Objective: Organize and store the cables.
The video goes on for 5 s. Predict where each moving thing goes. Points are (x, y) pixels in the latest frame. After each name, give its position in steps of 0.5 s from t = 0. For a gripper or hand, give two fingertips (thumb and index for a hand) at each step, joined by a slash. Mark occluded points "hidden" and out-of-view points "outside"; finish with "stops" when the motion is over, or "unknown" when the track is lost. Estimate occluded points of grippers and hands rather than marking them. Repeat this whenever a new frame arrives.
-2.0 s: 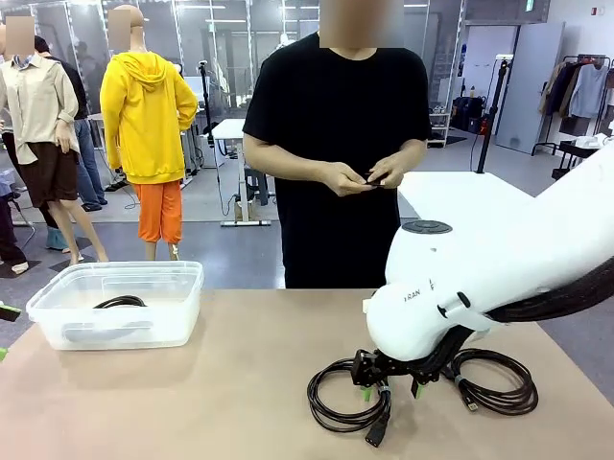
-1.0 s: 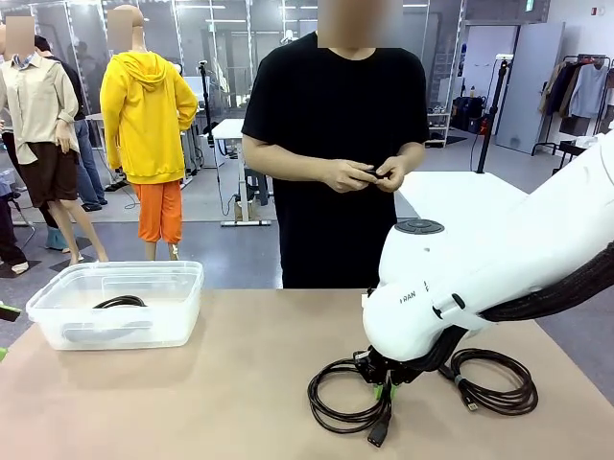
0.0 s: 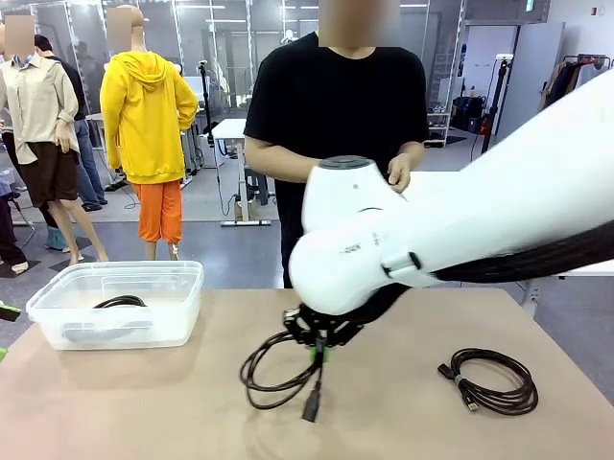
coiled black power cord: (286, 367) (221, 384) (218, 389) (215, 394) (212, 399) stops
tightly coiled black USB cable: (376, 177) (378, 177) (401, 178) (424, 179) (447, 179) (470, 175) (466, 189) (441, 190) (397, 181) (366, 177) (342, 180)
hand on the left: (374, 172)/(377, 178) (379, 172)/(381, 180) (390, 184)/(394, 194) (401, 197)/(407, 207) (413, 210)/(420, 220) (479, 231)/(482, 240) (466, 208)/(467, 215) (441, 183)/(440, 189) (400, 173)/(401, 180) (366, 174)/(370, 182) (342, 176)/(343, 186)
hand on the right: (390, 180)/(391, 189) (389, 172)/(391, 184) (412, 172)/(416, 181) (435, 172)/(441, 179) (458, 172)/(466, 176) (472, 172)/(484, 172) (474, 180)/(483, 185) (449, 181)/(453, 190) (401, 176)/(402, 186) (369, 174)/(372, 183) (343, 177)/(348, 185)
robot's left gripper: (2, 356)/(17, 317) (2, 356)/(17, 317) (2, 356)/(17, 317) (2, 356)/(17, 317) (2, 356)/(17, 318) (2, 356)/(17, 318) (2, 357)/(17, 318) (2, 357)/(17, 318) (58, 339)/(70, 306) (149, 351)/(149, 327) (155, 365)/(156, 339)
robot's right gripper: (326, 358)/(316, 357) (255, 372)/(246, 371) (257, 384)/(229, 382) (269, 372)/(232, 369) (359, 336)/(311, 339) (465, 340)/(425, 346) (577, 327)/(550, 342) (588, 329)/(566, 346) stops

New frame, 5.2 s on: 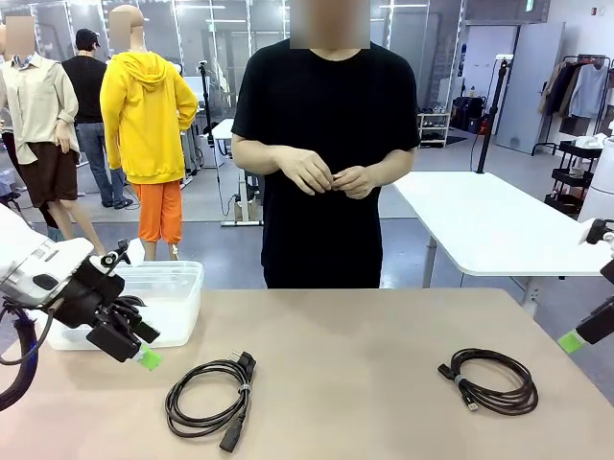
coiled black power cord: (212, 399) (212, 399) (212, 399) (212, 399) (212, 399) (212, 399) (211, 398) (199, 375) (140, 325) (133, 327) (104, 298)
tightly coiled black USB cable: (332, 182) (333, 180) (348, 181) (359, 182) (361, 184) (361, 187) (362, 188) (365, 192) (366, 195) stops
hand on the left: (331, 178)/(331, 188) (332, 177)/(333, 186) (346, 179)/(348, 188) (357, 179)/(360, 188) (360, 178)/(363, 189) (360, 184)/(361, 194) (360, 188)/(360, 195) (363, 193)/(361, 200) stops
hand on the right: (333, 179)/(338, 188) (335, 175)/(335, 184) (351, 178)/(350, 186) (362, 180)/(361, 188) (364, 181)/(364, 190) (364, 186)/(363, 193) (363, 182)/(362, 193) (366, 190)/(364, 198) stops
robot's left gripper: (156, 363)/(156, 337) (213, 364)/(194, 351) (255, 381)/(216, 375) (264, 388)/(220, 384) (268, 393)/(226, 389) (261, 395)/(229, 391) (252, 396)/(242, 394) (240, 372)/(232, 371) (188, 320)/(180, 316) (177, 320)/(169, 316) (150, 291)/(141, 288)

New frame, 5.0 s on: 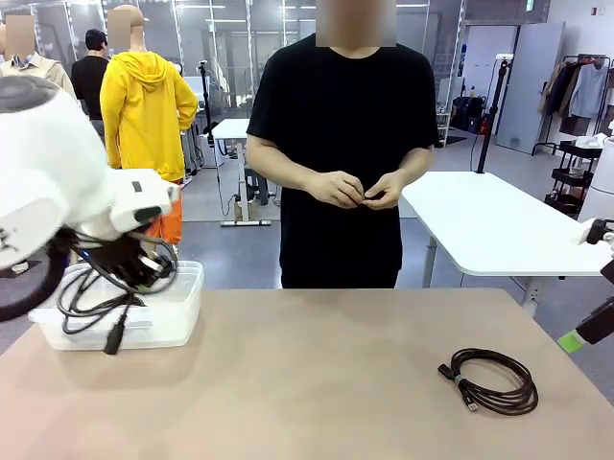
coiled black power cord: (104, 298) (65, 255) (75, 256) (93, 281) (98, 305) (102, 307) stops
tightly coiled black USB cable: (366, 196) (368, 204) (372, 211) (370, 237) (348, 300) (349, 325) (349, 335) stops
hand on the left: (363, 193)/(363, 201) (362, 204)/(358, 211) (364, 208)/(360, 217) (359, 227)/(354, 241) (340, 268)/(336, 282) (330, 275)/(328, 285) (286, 276)/(283, 284) (258, 275)/(254, 284) (257, 276)/(253, 285) (255, 278)/(252, 287) (265, 278)/(261, 287)
hand on the right: (366, 195)/(364, 202) (370, 198)/(378, 217) (376, 204)/(386, 217) (392, 216)/(399, 226) (406, 236)/(404, 245) (408, 259)/(409, 269) (398, 269)/(400, 278) (383, 271)/(386, 280) (372, 274)/(374, 283) (360, 277)/(363, 286) (369, 279)/(373, 288)
robot's left gripper: (150, 291)/(141, 288) (99, 244)/(90, 242) (113, 246)/(105, 245) (124, 274)/(116, 273) (131, 298)/(119, 297) (141, 298)/(118, 297) (144, 284)/(102, 283) (144, 288)/(102, 287) (144, 287)/(102, 286) (146, 282)/(104, 281) (118, 257)/(81, 249)

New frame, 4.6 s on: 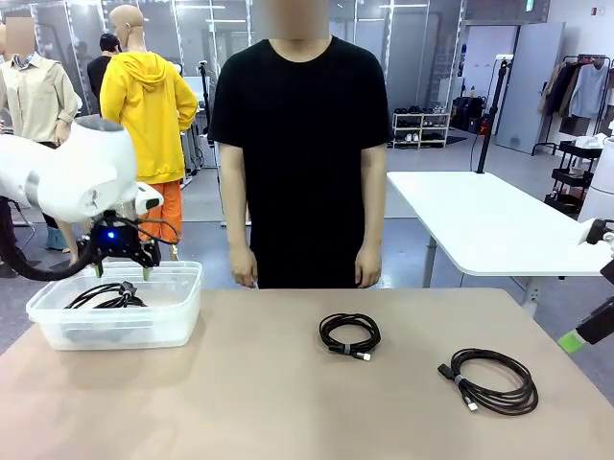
hand on the left: (255, 278)/(251, 287) (268, 278)/(264, 287) (280, 279)/(276, 287) (259, 281)/(254, 289) (236, 283)/(230, 291) (228, 284)/(222, 291) (234, 283)/(228, 291) (241, 283)/(234, 291) stops
hand on the right: (358, 278)/(361, 287) (372, 279)/(376, 288) (387, 281)/(391, 289) (360, 282)/(366, 291) (336, 283)/(341, 291) (331, 283)/(336, 290) (337, 283)/(342, 290) (344, 283)/(348, 290) stops
robot's left gripper: (145, 277)/(103, 275) (105, 259)/(72, 250) (25, 302)/(8, 284) outside outside outside outside outside outside outside outside
robot's right gripper: (589, 329)/(566, 347) (589, 329)/(566, 347) (588, 330)/(565, 348) (588, 330)/(565, 348) (588, 330)/(565, 348) (588, 330)/(565, 348) (588, 330)/(565, 348) (589, 330)/(565, 348) (589, 330)/(565, 348) (587, 328)/(564, 346) (489, 259)/(478, 294)

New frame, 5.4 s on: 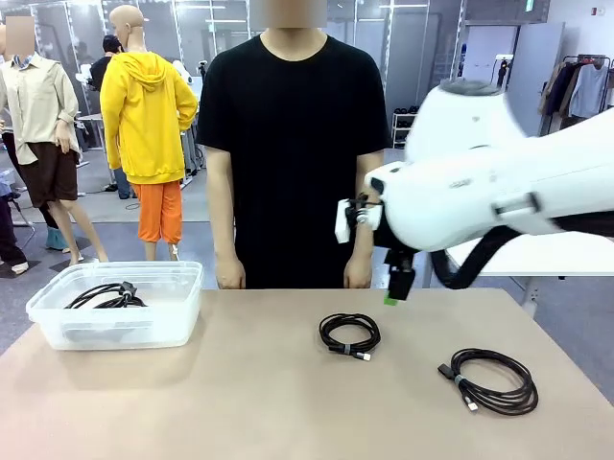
tightly coiled black USB cable: (349, 335) (349, 335) (349, 335) (349, 335) (349, 335) (349, 335) (348, 334) (348, 334) (328, 326) (263, 342) (232, 381)
robot's right gripper: (392, 263)/(390, 300) (370, 296)/(368, 329) (361, 325)/(356, 357) (356, 332)/(352, 362) (352, 341)/(350, 362) (347, 347)/(346, 358) (347, 350)/(346, 355) (347, 350)/(346, 355) (331, 342)/(330, 348) (262, 356)/(261, 363) (225, 400)/(223, 407)

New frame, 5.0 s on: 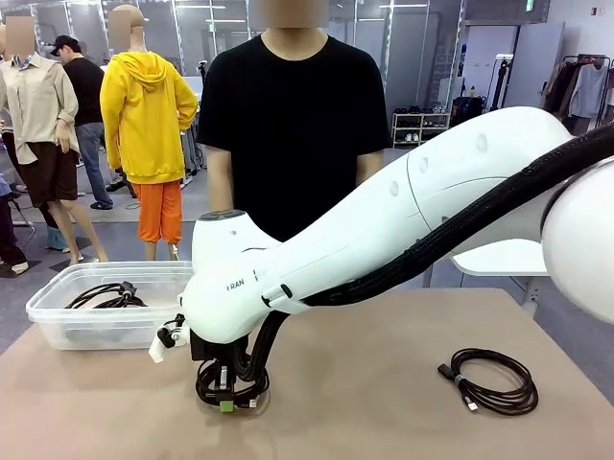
robot's left gripper: outside outside outside (80, 350)/(98, 308) (178, 363)/(187, 324) (205, 381)/(212, 345) (204, 398)/(214, 363) (207, 399)/(217, 364) (228, 403)/(231, 366) (223, 413)/(224, 375) (225, 414)/(226, 396)
robot's right gripper: (225, 400)/(223, 407) (225, 377)/(218, 406) (273, 338)/(264, 370) (354, 328)/(349, 365) (441, 309)/(436, 341) (511, 297)/(504, 326) (554, 334)/(548, 360) (547, 323)/(542, 351) stops

